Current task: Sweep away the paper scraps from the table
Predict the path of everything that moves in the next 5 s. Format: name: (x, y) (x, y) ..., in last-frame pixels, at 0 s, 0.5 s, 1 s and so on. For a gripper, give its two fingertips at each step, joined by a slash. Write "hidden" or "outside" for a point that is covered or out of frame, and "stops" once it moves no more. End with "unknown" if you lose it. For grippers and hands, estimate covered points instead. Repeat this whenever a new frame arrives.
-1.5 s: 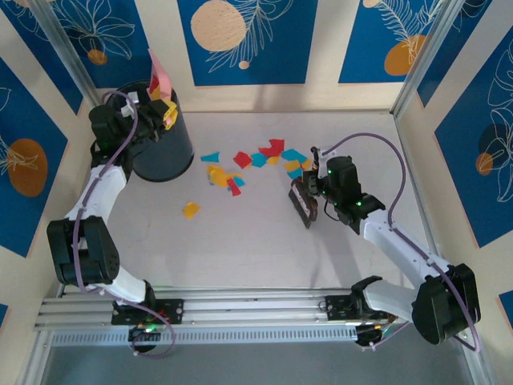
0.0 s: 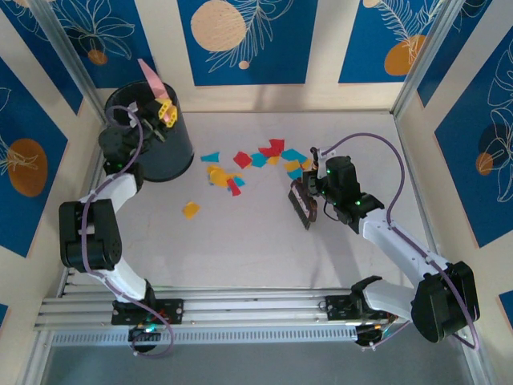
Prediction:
pink dustpan: (156, 87) (172, 104) (187, 121) (203, 138) (212, 145) (220, 151) (228, 158) (234, 165) (236, 176) (238, 195) (237, 213)
brown hand brush: (304, 199) (297, 182) (290, 165) (283, 148) (287, 149) (293, 152) (297, 172) (296, 190) (298, 192) (313, 190) (336, 189)
blue pentagonal paper scrap: (258, 160) (258, 160) (258, 160) (258, 160) (259, 160) (261, 163) (265, 182) (265, 203) (267, 213) stops
red paper scrap: (269, 152) (269, 152) (269, 152) (269, 152) (270, 152) (273, 156) (277, 175) (277, 195) (278, 204) stops
red paper scrap: (277, 146) (277, 146) (277, 146) (277, 146) hidden hidden hidden hidden hidden (286, 196) (286, 196)
small yellow paper scrap: (273, 160) (273, 160) (273, 160) (273, 160) (273, 160) (275, 164) (279, 184) (279, 205) (283, 213) stops
large blue paper scrap: (293, 156) (293, 156) (293, 156) (293, 156) (295, 156) (299, 158) (305, 166) (307, 172) stops
yellow paper scrap: (292, 165) (292, 165) (292, 165) (292, 165) (292, 165) (294, 168) (303, 179) (309, 188) (309, 188) hidden (308, 187)
blue pointed paper scrap: (296, 175) (296, 175) (296, 175) (296, 175) (296, 175) (297, 178) (302, 188) (306, 196) (305, 196) hidden (304, 197)
yellow paper scrap: (306, 164) (306, 164) (306, 164) (306, 164) (306, 164) (307, 165) hidden hidden hidden hidden (313, 176)
robot's left gripper: (175, 107)/(171, 101) (181, 114)/(181, 109) (191, 145)/(195, 142) (194, 170)/(200, 171) (200, 178)/(205, 178) (205, 182)/(211, 183) (211, 187)/(216, 188) (215, 192)/(220, 194) (214, 202)/(219, 204) (213, 219)/(218, 223) (209, 229)/(213, 233)
robot's right gripper: (307, 173)/(313, 172) (311, 167)/(317, 167) (314, 149)/(318, 151) (306, 124)/(309, 127) (309, 122)/(313, 126) (317, 132)/(321, 136) (322, 151)/(327, 155) (321, 171)/(325, 175) (311, 167)/(316, 169) (330, 161)/(336, 161) (340, 163)/(347, 163)

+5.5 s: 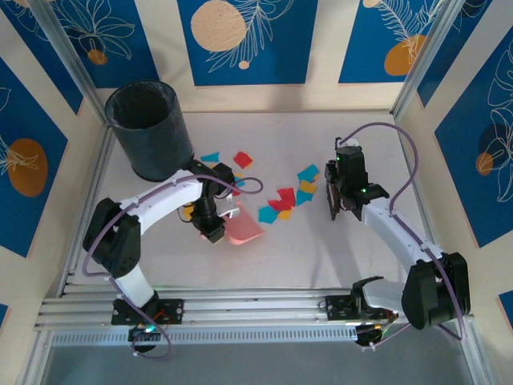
pink dustpan: (239, 225) (240, 233) (249, 226) (256, 220) (260, 216) (262, 216) (263, 215) (264, 215) (266, 216) (266, 215) (268, 208)
brown hand brush: (334, 190) (327, 188) (317, 190) (307, 193) (299, 196) (297, 195) (294, 195) (290, 196) (286, 197) (288, 195) (299, 190)
blue pentagonal paper scrap: (268, 214) (268, 214) (263, 214) (257, 215) (253, 216) (253, 216) (253, 216) hidden hidden hidden hidden
red paper scrap: (279, 205) (279, 205) (276, 209) (273, 213) (267, 218) (265, 220) (263, 222) (264, 223) (265, 224) (266, 223) (267, 216)
red paper scrap: (286, 196) (286, 196) (279, 201) (272, 206) (264, 212) (261, 215) (259, 218) (260, 218) (261, 219) (262, 218) (263, 211)
small yellow paper scrap: (285, 213) (285, 213) (279, 218) (273, 223) (265, 226) (263, 227) (262, 227) hidden hidden hidden hidden
yellow paper scrap: (308, 187) (308, 187) (297, 190) (285, 195) (275, 200) (270, 201) (267, 202) (267, 203) (268, 204) (269, 204) (271, 197)
blue pointed paper scrap: (304, 197) (304, 197) (296, 201) (287, 206) (279, 211) (275, 212) (273, 213) (273, 213) (274, 214) (275, 214) (277, 206)
robot's left gripper: (210, 237)/(214, 241) (211, 244)/(215, 248) (218, 238)/(221, 243) (226, 231)/(230, 235) (230, 228)/(233, 232) (233, 227)/(236, 231) (234, 227)/(238, 231) (236, 227)/(239, 231) (237, 228)/(241, 232) (238, 228)/(241, 232) (239, 223)/(242, 227)
robot's right gripper: (336, 163)/(342, 163) (325, 162)/(332, 162) (314, 165)/(320, 163) (304, 167)/(310, 166) (297, 170)/(302, 168) (292, 172)/(298, 170) (302, 167)/(308, 166) (299, 167)/(306, 166) (291, 169)/(297, 168) (294, 169)/(299, 169) (307, 163)/(313, 163)

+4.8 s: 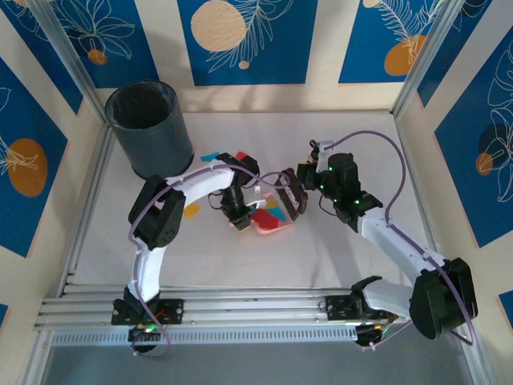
pink dustpan: (267, 214) (269, 199) (265, 163) (239, 124) (207, 94) (182, 82) (167, 80) (161, 82) (161, 83) (159, 85) (156, 86)
brown hand brush: (292, 192) (309, 188) (310, 192) (308, 194) (307, 196) stops
blue pentagonal paper scrap: hidden hidden hidden (212, 116) (195, 105) (173, 95) (163, 93) hidden hidden hidden hidden
red paper scrap: (266, 221) (269, 207) (264, 172) (241, 134) (211, 103) (186, 89) (169, 86) (160, 90) (158, 90) (156, 95) hidden
red paper scrap: (262, 217) (265, 203) (260, 168) (237, 130) (207, 100) (183, 87) (167, 84) (159, 89) (157, 90) hidden hidden
small yellow paper scrap: hidden (269, 213) (265, 178) (242, 140) hidden hidden hidden hidden hidden hidden hidden
yellow paper scrap: (270, 203) (272, 188) (262, 151) (234, 112) (198, 84) (170, 76) (155, 78) (149, 86) (150, 86) hidden hidden
blue pointed paper scrap: (276, 213) (279, 196) (274, 158) (247, 116) (212, 84) (183, 71) (165, 70) (156, 75) (154, 75) (153, 85) hidden
robot's left gripper: (239, 226)/(242, 230) (241, 214)/(244, 218) (241, 189)/(245, 192) (223, 155)/(228, 157) (201, 127)/(206, 127) (188, 117)/(192, 115) (179, 112)/(182, 108) (176, 112)/(177, 108) (176, 106)/(176, 101) (177, 106)/(174, 101) (174, 105)/(170, 100)
robot's right gripper: (300, 165)/(306, 164) (318, 163)/(324, 163) (320, 166)/(326, 166) (318, 167)/(324, 167) (316, 169)/(322, 169) (314, 170)/(320, 170) stops

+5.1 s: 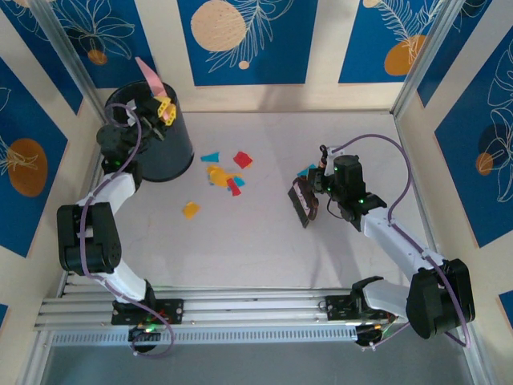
pink dustpan: (155, 86) (150, 87) (152, 87) (157, 92) (162, 97) (162, 107) (156, 121) (157, 123) (159, 124) (174, 130) (207, 148)
brown hand brush: (304, 198) (303, 198) (302, 198) (297, 199) (292, 201) (267, 200) (219, 197) (206, 199) (233, 197) (274, 189) (297, 185)
yellow square paper scrap: (191, 210) (191, 210) (191, 210) (191, 210) (191, 210) (191, 210) (191, 210) (196, 209) (219, 204) (259, 193) (285, 188)
red paper strip: (233, 187) (233, 187) (233, 187) (233, 187) (233, 187) (233, 187) hidden (233, 187) hidden (261, 179) (288, 175)
small blue paper scrap: (236, 183) (236, 183) (236, 183) (236, 183) (236, 183) (236, 183) (236, 183) (237, 183) (242, 181) (263, 173) (291, 170)
robot's left gripper: (173, 105)/(169, 99) (170, 106)/(166, 101) (176, 106)/(171, 102) (184, 112)/(181, 106) (185, 121)/(186, 117) (168, 145)/(173, 143) (160, 158)/(166, 157) (160, 159)/(166, 158) (162, 160)/(167, 159) (173, 163)/(178, 163) (197, 179)/(203, 180)
robot's right gripper: (312, 171)/(318, 171) (311, 171)/(317, 171) (310, 171)/(316, 170) (310, 171)/(316, 170) (308, 171)/(314, 171) (280, 171)/(285, 170) (224, 162)/(228, 162) (211, 169)/(216, 169) (247, 163)/(251, 164) (295, 160)/(300, 162) (319, 160)/(324, 162)

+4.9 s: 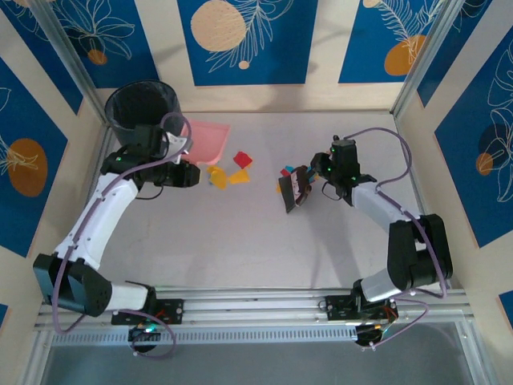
pink dustpan: (203, 144) (226, 166) (248, 192) (263, 200) (266, 203) (267, 204) (268, 201) stops
brown hand brush: (296, 186) (302, 183) (329, 176) (340, 165) (334, 157) (321, 159) (305, 163) (294, 171) (289, 180) (294, 181) (305, 178)
large blue paper scrap: (308, 175) (308, 175) (308, 175) (308, 175) (308, 175) (303, 177) (292, 181) (281, 191) (274, 201) stops
yellow paper scrap: (313, 176) (313, 176) (313, 176) (313, 176) (313, 176) (309, 178) (298, 183) hidden hidden hidden (291, 190)
yellow square paper scrap: (284, 188) (292, 188) (292, 188) (292, 188) (292, 188) (288, 190) (277, 194) (269, 198) (264, 201) stops
red paper strip: (288, 175) (291, 176) (291, 176) (291, 176) (291, 176) (287, 177) (276, 182) (273, 187) (274, 192) stops
small blue paper scrap: (291, 170) (293, 170) (293, 170) (293, 170) (293, 170) (289, 172) (280, 176) (274, 180) (272, 185) stops
robot's left gripper: (194, 177)/(200, 177) (206, 193)/(211, 195) (223, 211)/(227, 214) (238, 217)/(242, 220) (239, 218)/(243, 221) (240, 218)/(244, 221) (242, 215)/(246, 218) stops
robot's right gripper: (317, 160)/(322, 162) (321, 157)/(327, 158) (345, 152)/(351, 153) (349, 137)/(355, 138) (331, 131)/(337, 130) (314, 134)/(319, 132) (296, 141)/(302, 138) (288, 150)/(293, 147) (285, 156)/(290, 153) (294, 154)/(299, 152) (308, 152)/(314, 151)

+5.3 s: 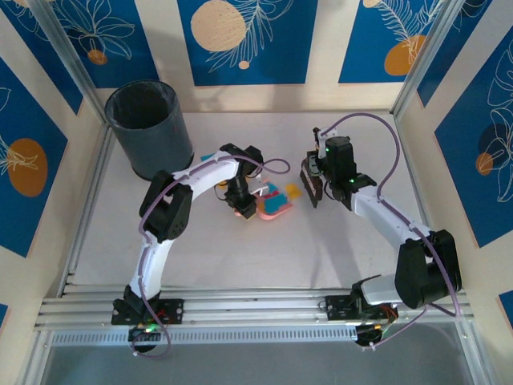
pink dustpan: (270, 201) (271, 201) (273, 198) (274, 199) (274, 199) (274, 196) (275, 182) (270, 156) (247, 123) (214, 96) (178, 82)
brown hand brush: (312, 179) (307, 180) (297, 182) (295, 185) (299, 186) (310, 186) (315, 187) (312, 188) (309, 190) stops
large blue paper scrap: (275, 203) (276, 203) (277, 201) (277, 203) (277, 204) (277, 200) (280, 186) (276, 161) (253, 126) (215, 97) (176, 85)
yellow paper scrap: (293, 191) (293, 191) (284, 190) (281, 192) (279, 193) (279, 189) (281, 173) (275, 146) (245, 115) (205, 96) (169, 92)
yellow square paper scrap: (264, 204) (265, 204) (266, 201) (267, 202) (267, 202) (267, 199) (269, 187) (265, 163) hidden hidden hidden
red paper strip: (271, 195) (272, 195) (273, 193) (273, 194) (273, 195) (273, 191) (275, 177) (270, 152) (244, 122) hidden hidden
small blue paper scrap: (271, 188) (272, 188) (273, 187) (274, 187) (274, 187) (273, 183) (274, 167) (266, 142) (238, 125) (204, 107) hidden
robot's left gripper: (243, 216)/(247, 219) (244, 215)/(248, 218) (247, 213)/(251, 216) (248, 213)/(252, 216) (248, 215)/(251, 218) (248, 213)/(252, 216) (252, 202)/(256, 205) (252, 182)/(257, 185) (235, 157)/(240, 158) (211, 131)/(216, 130) (185, 111)/(188, 108)
robot's right gripper: (312, 153)/(319, 152) (305, 155)/(312, 153) (295, 157)/(301, 155) (293, 159)/(298, 157) (301, 159)/(306, 157) (317, 160)/(324, 159) (324, 160)/(330, 160) (322, 161)/(328, 160) (318, 163)/(324, 162) stops

